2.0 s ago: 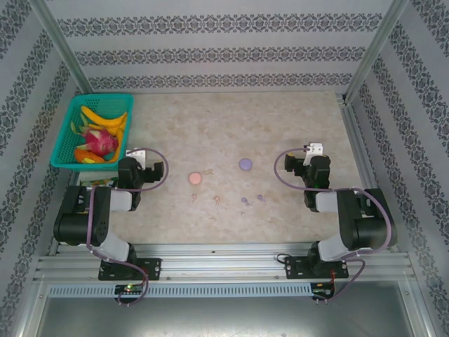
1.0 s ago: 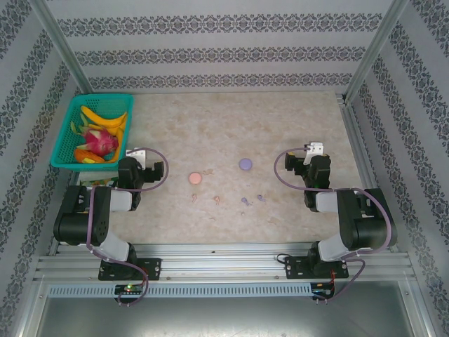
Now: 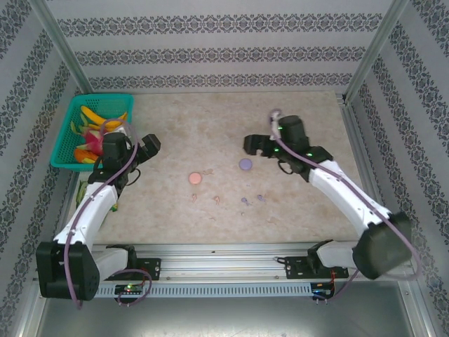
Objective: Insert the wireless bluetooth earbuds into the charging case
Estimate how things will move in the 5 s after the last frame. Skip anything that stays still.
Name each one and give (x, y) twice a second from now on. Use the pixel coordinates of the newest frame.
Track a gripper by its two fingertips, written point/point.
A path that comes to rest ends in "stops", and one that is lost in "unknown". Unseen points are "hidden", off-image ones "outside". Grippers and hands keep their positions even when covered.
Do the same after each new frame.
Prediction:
pink round charging case: (195, 178) (195, 178) (195, 178) (195, 178) hidden hidden hidden hidden hidden hidden (205, 155)
robot's left gripper: (135, 152)/(155, 140) (140, 168)/(156, 151) (144, 171)/(157, 152) (141, 171)/(153, 151) (142, 175)/(153, 155) (141, 176)/(152, 155) (141, 176)/(152, 155) (141, 176)/(152, 155) (149, 172)/(160, 154) (172, 177)/(185, 166) (185, 170)/(198, 166)
robot's right gripper: (248, 142)/(270, 143) (200, 170)/(222, 166) (189, 175)/(209, 172) (187, 177)/(204, 174) (187, 178)/(204, 175) (189, 180)/(205, 178) (189, 180)/(203, 178) (190, 179)/(203, 178) (201, 166)/(213, 168) (206, 155)/(217, 160) (198, 150)/(207, 158)

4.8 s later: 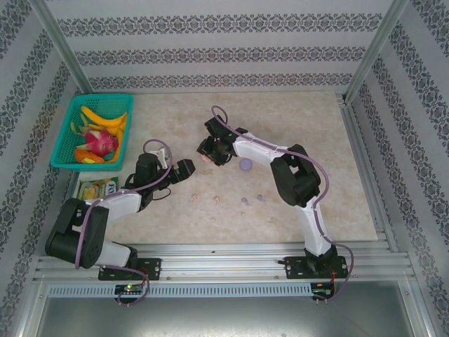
pink round charging case: (207, 157) (202, 153) (198, 151) (196, 153) (197, 152) (198, 151) (203, 146) (208, 147) (210, 151) stops
robot's left gripper: (180, 171)/(194, 165) (188, 167)/(199, 164) (189, 161)/(199, 158) (192, 157)/(199, 155) (195, 156)/(200, 154) (196, 155)/(199, 154) (200, 152)/(202, 151) (206, 154)/(208, 154) stops
robot's right gripper: (202, 153)/(212, 160) (196, 147)/(204, 156) (195, 146)/(202, 156) (193, 148)/(200, 157) (193, 148)/(200, 157) (192, 146)/(201, 158) (218, 132)/(228, 145) (220, 149)/(230, 151) (213, 155)/(222, 155) (215, 152)/(223, 154) (222, 158)/(229, 161)

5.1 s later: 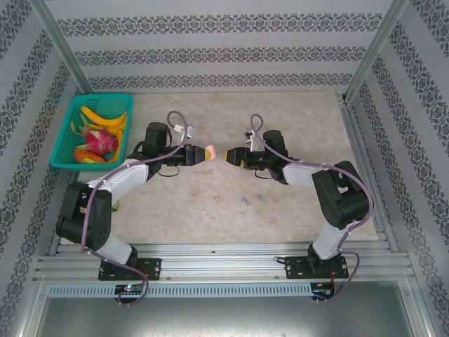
robot's left gripper: (208, 156)/(210, 156) (210, 157)/(212, 156) (211, 155)/(212, 155) (211, 154)/(213, 154) (212, 155)/(214, 154) (212, 154)/(213, 154) (209, 155)/(217, 155) (195, 136)/(212, 139) (191, 146)/(209, 152) (202, 157)/(212, 160) (208, 158)/(215, 160)
robot's right gripper: (223, 157)/(231, 159) (222, 154)/(226, 155) (217, 155)/(221, 156) (217, 154)/(220, 155) (217, 154)/(219, 155) (216, 154)/(217, 154) (217, 156)/(217, 156) (222, 153)/(222, 153) stops

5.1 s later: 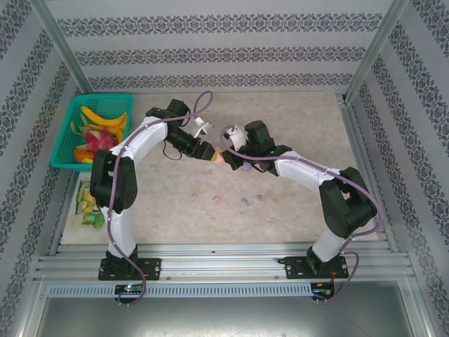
robot's left gripper: (209, 159)/(215, 160) (211, 159)/(217, 160) (213, 160)/(218, 160) (215, 162)/(218, 163) (216, 164)/(218, 164) (215, 165)/(218, 166) (215, 166)/(218, 167) (216, 167)/(219, 167) (216, 167)/(218, 167) (218, 166)/(219, 166) (209, 163)/(211, 164)
robot's right gripper: (222, 155)/(223, 154) (221, 154)/(221, 154) (220, 155)/(220, 155) (220, 155)/(220, 155) (223, 156)/(223, 156) (224, 157)/(225, 156) (224, 158)/(224, 157) (223, 158)/(223, 158) (223, 159)/(224, 158) (232, 149)/(243, 142) (239, 156)/(252, 154)

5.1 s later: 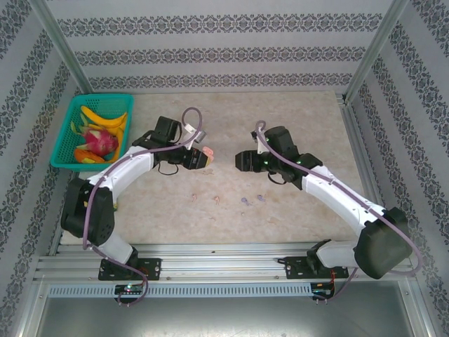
pink round charging case: (208, 154) (184, 152) (181, 147) (178, 142) (172, 137) (165, 131) (159, 125) (158, 125) (157, 125) (156, 124) (160, 127)
robot's left gripper: (206, 161)/(209, 162) (184, 157)/(188, 158) (180, 150)/(184, 153) (180, 145)/(184, 148) (170, 139)/(175, 141) (162, 129)/(166, 130) stops
robot's right gripper: (237, 160)/(250, 160) (224, 178)/(238, 180) (215, 177)/(230, 179) (208, 174)/(223, 175) (199, 184)/(214, 184) (192, 196)/(205, 194) (190, 196)/(201, 194) (192, 197)/(201, 195) (194, 197)/(200, 195) (195, 197)/(200, 195) (199, 194)/(203, 192)

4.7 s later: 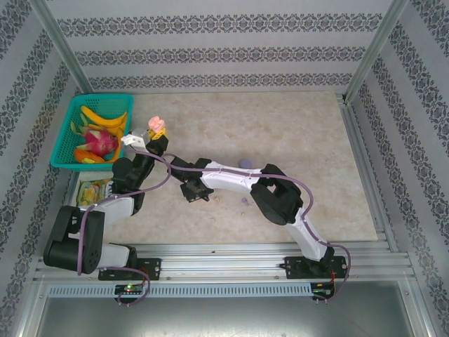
pink round charging case: (156, 124) (162, 128) (169, 132) (183, 138) (190, 139) (193, 140) hidden hidden hidden hidden (194, 136)
robot's left gripper: (160, 128)/(164, 129) (161, 129)/(166, 130) (170, 134)/(174, 136) (187, 143)/(190, 146) (192, 143)/(195, 146) (197, 144)/(200, 147) stops
robot's right gripper: (195, 196)/(199, 194) (204, 188)/(208, 187) (221, 169)/(224, 169) (223, 148)/(227, 147) (216, 133)/(221, 131) (200, 130)/(204, 127) (198, 132)/(202, 128) (195, 134)/(198, 131) (196, 134)/(199, 131) (197, 135)/(200, 132) (228, 137)/(232, 136)

